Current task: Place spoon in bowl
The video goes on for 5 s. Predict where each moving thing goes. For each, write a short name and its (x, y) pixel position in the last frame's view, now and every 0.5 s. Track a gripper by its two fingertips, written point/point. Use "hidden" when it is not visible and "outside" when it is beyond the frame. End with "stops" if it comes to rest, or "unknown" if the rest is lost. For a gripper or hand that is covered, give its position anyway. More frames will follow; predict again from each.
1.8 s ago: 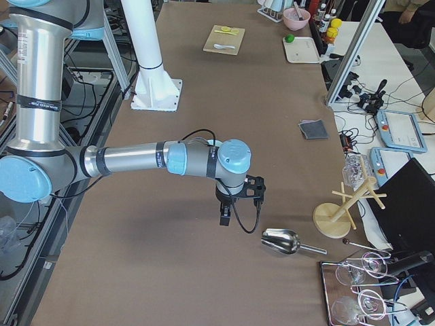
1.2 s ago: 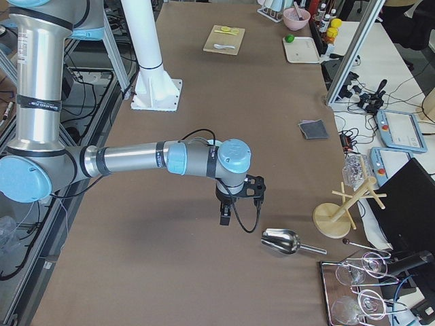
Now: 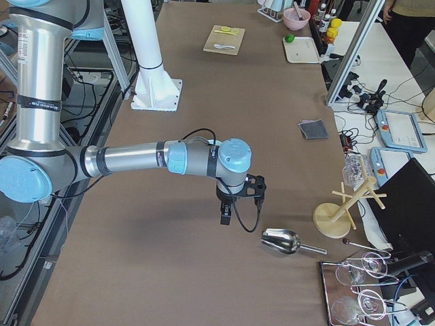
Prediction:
robot's left gripper: outside outside outside outside outside outside outside outside outside outside/(263, 6) (265, 3)/(263, 8)
robot's right gripper: (227, 196)/(225, 220) (227, 197)/(225, 220) (227, 197)/(225, 220) (227, 197)/(225, 220) (227, 197)/(225, 220) (227, 197)/(225, 220) (227, 196)/(225, 220) (235, 190)/(235, 214) (242, 186)/(245, 208) (246, 167)/(249, 187) (238, 147)/(242, 164)

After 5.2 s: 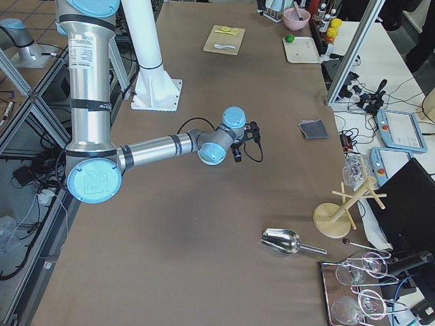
light green bowl: (212, 152) (212, 152) (214, 147) (216, 140) (219, 133) (226, 118) (234, 102) (241, 89) stops
robot's left gripper: (264, 8)/(261, 13) (263, 12)/(260, 17) (263, 12)/(260, 17) (263, 12)/(260, 17) (264, 12)/(261, 17) (265, 12)/(262, 17) (265, 12)/(262, 17) (264, 13)/(261, 18) (254, 25)/(252, 30) (240, 32)/(240, 38) (232, 38)/(233, 45)
robot's right gripper: (232, 141)/(236, 158) (223, 144)/(227, 161) (219, 151)/(222, 166) (219, 157)/(219, 159) (229, 134)/(229, 135) (243, 109)/(243, 110) (246, 98)/(246, 99) (242, 96)/(242, 96) (244, 94)/(245, 99) (255, 86)/(256, 99) (262, 94)/(265, 109)

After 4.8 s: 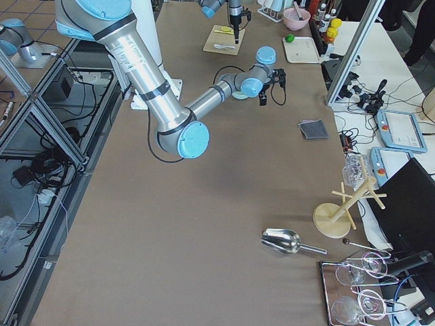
white spoon: (224, 47) (224, 47) (223, 47) (221, 42) (232, 49) (243, 55) (248, 67) (244, 80) (238, 85) stops
robot's left gripper: (235, 36)/(235, 43) (230, 41)/(230, 47) (229, 44)/(229, 47) (226, 41)/(226, 41) (235, 43)/(235, 44) (249, 50)/(249, 51) (258, 68)/(258, 68) (248, 82)/(248, 82) (245, 84)/(245, 85) (254, 75)/(255, 79) (267, 59)/(265, 64)
robot's right gripper: (260, 91)/(263, 106) (264, 97)/(267, 112) (264, 98)/(267, 113) (264, 96)/(267, 111) (264, 99)/(267, 115) (268, 111)/(270, 126) (270, 130)/(272, 147) (271, 133)/(273, 150) (273, 134)/(273, 151) (273, 134)/(273, 152) (272, 139)/(272, 156)

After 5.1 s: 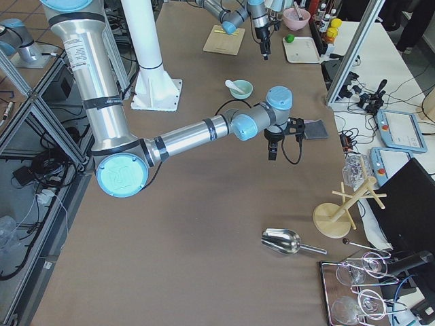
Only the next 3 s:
robot's left gripper: (269, 54)/(266, 59) (276, 19)/(271, 26) (273, 1)/(269, 8) outside outside stops
robot's right gripper: (272, 140)/(271, 158) (263, 149)/(262, 168) (252, 169)/(252, 190) (241, 188)/(239, 210) (236, 195)/(232, 217) stops

